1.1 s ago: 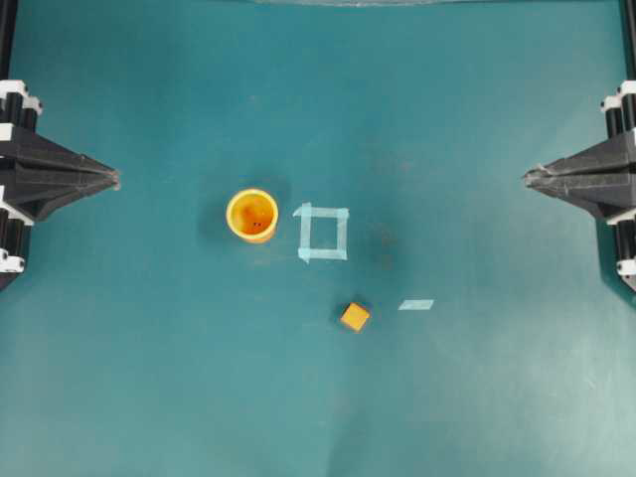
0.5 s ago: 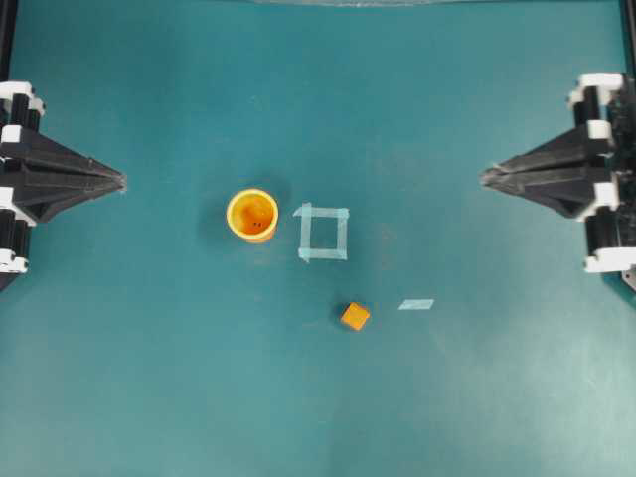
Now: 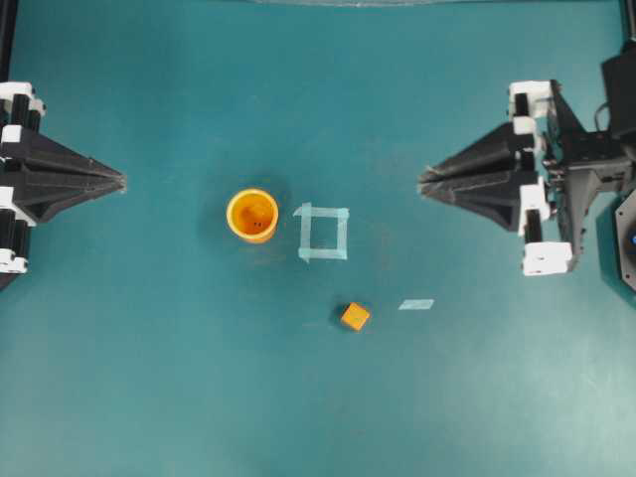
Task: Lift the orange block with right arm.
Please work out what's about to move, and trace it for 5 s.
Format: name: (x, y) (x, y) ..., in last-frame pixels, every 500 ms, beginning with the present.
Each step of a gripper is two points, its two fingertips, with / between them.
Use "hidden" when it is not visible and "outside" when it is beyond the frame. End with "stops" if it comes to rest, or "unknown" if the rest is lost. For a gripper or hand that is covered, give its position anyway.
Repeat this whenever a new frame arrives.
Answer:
orange block: (355, 317) (355, 317) (355, 317) (355, 317) hidden (355, 317) (355, 317) (355, 317) (353, 308) (346, 290) (353, 275)
robot's right gripper: (423, 212)/(421, 165) (369, 241)/(378, 176) (333, 269)/(359, 213) (321, 329)/(348, 270) (337, 323)/(366, 269) (341, 346)/(371, 295) (341, 340)/(368, 289) (339, 340)/(365, 290) (336, 330)/(357, 291) (325, 319)/(351, 276) (330, 308)/(362, 262)

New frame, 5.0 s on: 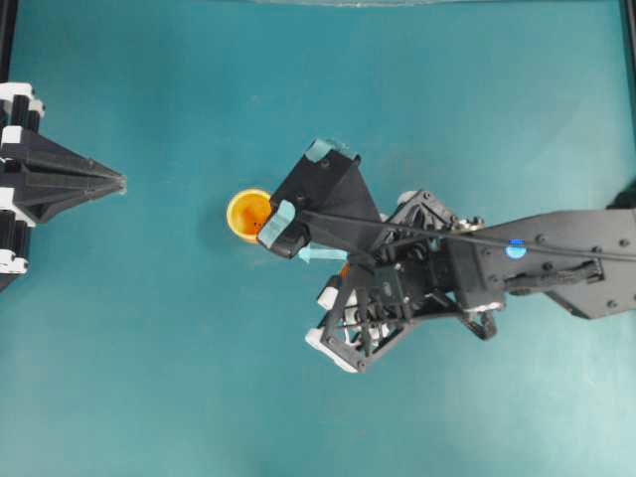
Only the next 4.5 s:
robot's right gripper: (330, 308)/(362, 262) (313, 317)/(348, 267) (320, 320)/(357, 268) (326, 316)/(364, 264) stops

